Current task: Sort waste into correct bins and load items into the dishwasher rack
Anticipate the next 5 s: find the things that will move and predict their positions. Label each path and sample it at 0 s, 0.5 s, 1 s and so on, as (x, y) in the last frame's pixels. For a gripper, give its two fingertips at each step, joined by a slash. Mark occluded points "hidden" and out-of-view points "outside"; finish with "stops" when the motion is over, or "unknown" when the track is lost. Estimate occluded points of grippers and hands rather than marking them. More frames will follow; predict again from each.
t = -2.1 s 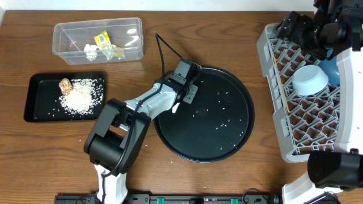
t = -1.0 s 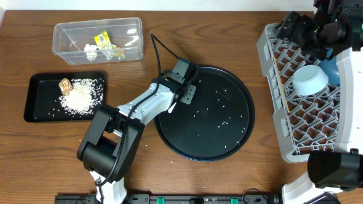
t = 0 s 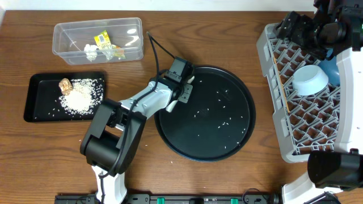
white plastic knife: (181, 92) (181, 93) (183, 93) (248, 104) stops
left gripper: (178, 92)/(183, 95) (178, 92)/(183, 95) (179, 93)/(185, 96) (172, 92)/(192, 98) (172, 91)/(193, 99) (154, 61)/(159, 83) (123, 67)/(131, 86) (117, 71)/(127, 89) stops
right gripper: (277, 29)/(284, 39) (277, 29)/(284, 39) (277, 29)/(284, 39) (277, 29)/(284, 39) (277, 29)/(284, 39) (277, 29)/(284, 39) (240, 61)/(262, 67) (226, 95)/(253, 97) (234, 102)/(257, 104) (235, 104)/(256, 105) (238, 105)/(254, 105)

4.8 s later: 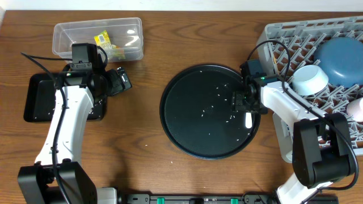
white plastic knife: (248, 105) (248, 105) (246, 105) (243, 105) (243, 105) (242, 97) (255, 73) (298, 52) (299, 48) hidden (278, 77)
right gripper: (237, 105)/(255, 105) (239, 105)/(252, 105) (241, 105)/(249, 105) (241, 105)/(247, 105) (240, 105)/(246, 105) (240, 97)/(245, 97) (252, 74)/(258, 74) (295, 53)/(301, 54) (296, 49)/(303, 50) (287, 52)/(297, 53) (273, 54)/(290, 57)

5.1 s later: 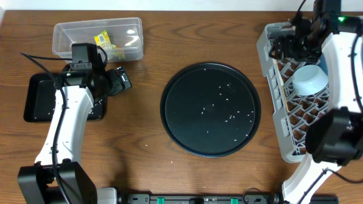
right gripper: (271, 54)/(288, 58) (237, 56)/(253, 62) (223, 68)/(241, 72) (249, 97)/(264, 101) (262, 120)/(274, 126) (256, 121)/(268, 126) (243, 107)/(266, 98) (240, 118)/(269, 103) (250, 121)/(280, 112) (260, 117)/(289, 116) (261, 117)/(290, 116)

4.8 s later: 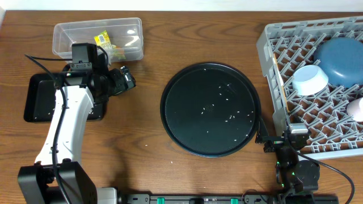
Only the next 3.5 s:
left gripper: (119, 70)/(129, 88) (117, 76)/(131, 93) (116, 83)/(133, 98) (110, 98)/(135, 109) (102, 120)/(137, 124) (96, 118)/(132, 115) (93, 116)/(125, 113) (93, 116)/(125, 113)

